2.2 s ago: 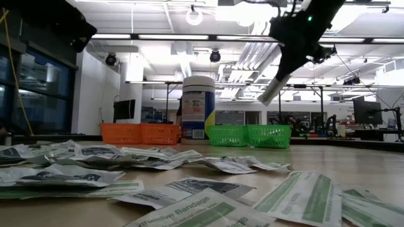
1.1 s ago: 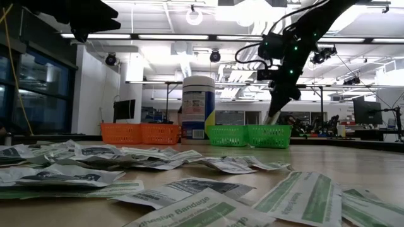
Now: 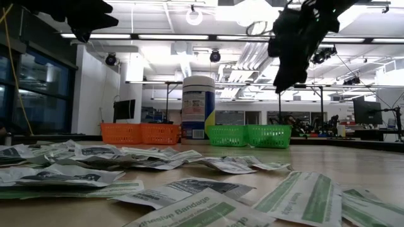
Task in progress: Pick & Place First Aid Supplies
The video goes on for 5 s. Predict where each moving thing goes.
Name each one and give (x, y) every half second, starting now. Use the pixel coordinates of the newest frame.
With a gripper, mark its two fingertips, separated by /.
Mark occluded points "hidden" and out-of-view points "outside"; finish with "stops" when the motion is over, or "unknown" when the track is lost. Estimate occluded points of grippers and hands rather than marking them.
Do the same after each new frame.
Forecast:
small green and white bandage packet: (263, 164) (263, 164) (263, 164) (263, 164) (263, 164) (263, 164) (265, 166) (264, 157) (259, 131) (255, 105) (278, 87)
white wipe sachet with dark print: (223, 165) (223, 165) (223, 165) (223, 165) (223, 165) (223, 165) (220, 166) (214, 167) (212, 167) stops
robot's left gripper: (117, 7)/outside (105, 1)/outside outside (89, 2)/outside (98, 17)/outside (105, 24)/(87, 6) (103, 24)/(84, 5) (102, 23)/(83, 5) (102, 23)/(83, 5) (100, 21)/(80, 2) (101, 20)/(80, 1)
robot's right gripper: (274, 86)/(276, 93) (278, 71)/(283, 82) (284, 84)/(294, 96) (274, 118)/(288, 129) (254, 141)/(272, 155) (230, 143)/(249, 160) (241, 146)/(261, 166) (250, 157)/(258, 165) (254, 161)/(254, 161) (248, 105)/(248, 105) (287, 79)/(287, 79)

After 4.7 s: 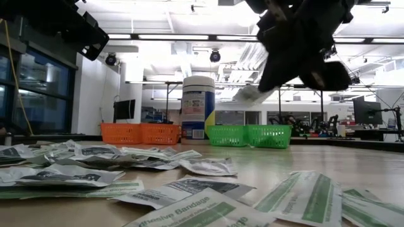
small green and white bandage packet: (253, 95) (294, 83) (277, 90) (271, 118) (271, 126) (270, 134) (270, 137) stops
robot's left gripper: (100, 20)/(80, 1) (101, 20)/(81, 1) (119, 6)/outside outside (135, 2)/outside (135, 1)/outside outside outside outside outside outside
robot's right gripper: (261, 91)/(261, 91) (300, 79)/(300, 79) (280, 88)/(280, 88) (272, 116)/(272, 116) (273, 125)/(273, 125) (276, 120)/(283, 124) (277, 89)/(284, 96) (287, 64)/(292, 74) (311, 52)/(311, 71) (320, 122)/(313, 140) (324, 164)/(314, 175)

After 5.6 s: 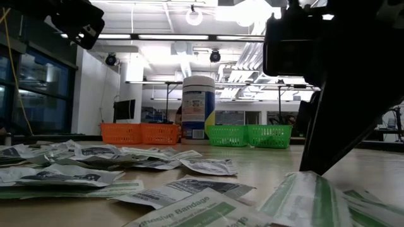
wide green-striped bandage packet: (306, 199) (311, 198) (299, 182) (274, 139) (259, 93) (270, 68) (283, 78) (280, 92) (274, 112) (268, 126) (268, 133)
robot's right gripper: (321, 170)/(311, 184) (321, 187)/(320, 189) (316, 166)/(316, 166) (278, 94)/(278, 94) (266, 53)/(266, 53) (275, 43)/(275, 43) (286, 60)/(286, 60) (281, 77)/(281, 77) (274, 98)/(274, 98) (270, 116)/(270, 116) (271, 124)/(271, 124)

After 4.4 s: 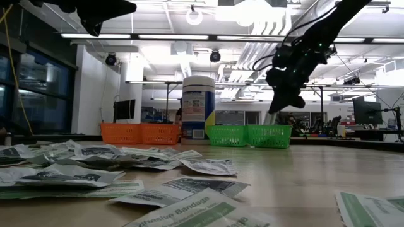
wide green-striped bandage packet: (268, 125) (268, 132) stops
robot's right gripper: (269, 114)/(269, 114) (271, 125)/(271, 125) (270, 120)/(275, 124) (277, 91)/(282, 98) (286, 52)/(288, 65) outside/(317, 31) outside/(368, 81) outside/(377, 186) outside/(332, 179) outside/(309, 167) outside/(334, 215)

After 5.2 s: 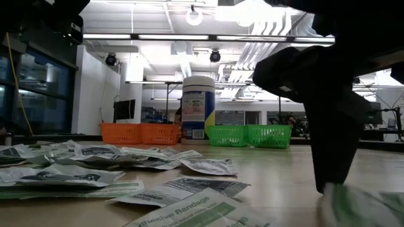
green-striped bandage packet: (366, 209) (344, 189) (294, 161) (258, 93) (260, 79) (273, 97) (274, 112) (274, 123) (274, 128) (272, 133) (272, 134)
robot's right gripper: outside outside (309, 154)/(309, 154) (265, 83)/(265, 83) (273, 81)/(273, 81) (280, 98)/(280, 98) (279, 114)/(279, 114) (280, 123)/(280, 123) (282, 124)/(280, 123) (277, 115)/(273, 115) (267, 99)/(264, 104)

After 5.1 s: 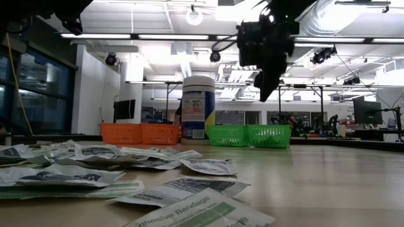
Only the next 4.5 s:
robot's left gripper: outside outside (80, 24)/(55, 1) (84, 39)/(58, 20) (101, 44)/(75, 25) (138, 91)/(120, 86) (135, 103)/(135, 103) (133, 104)/(133, 104) (143, 115)/(143, 115) (129, 136)/(129, 136)
robot's right gripper: (265, 94)/(263, 101) (227, 81)/(232, 93) (204, 91)/(212, 104) (213, 107)/(229, 130) (193, 106)/(208, 131) (193, 106)/(208, 131) (193, 108)/(208, 132) (193, 108)/(208, 132) (193, 108)/(208, 131) (192, 103)/(207, 129)

